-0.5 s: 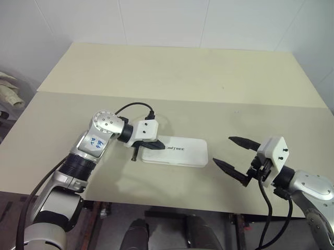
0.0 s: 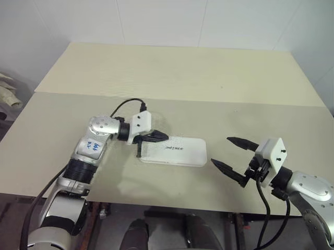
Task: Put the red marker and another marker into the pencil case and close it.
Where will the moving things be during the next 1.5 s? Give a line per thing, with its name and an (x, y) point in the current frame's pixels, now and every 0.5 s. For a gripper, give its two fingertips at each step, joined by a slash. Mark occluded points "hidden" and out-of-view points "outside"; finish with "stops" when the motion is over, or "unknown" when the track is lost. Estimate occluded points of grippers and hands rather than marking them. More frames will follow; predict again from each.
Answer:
left gripper: (169, 137)/(168, 139) (142, 117)/(148, 135) (131, 114)/(140, 137) (125, 116)/(134, 139)
right gripper: (226, 138)/(211, 159) (228, 131)/(213, 153) (246, 127)/(231, 150) (262, 123)/(247, 148)

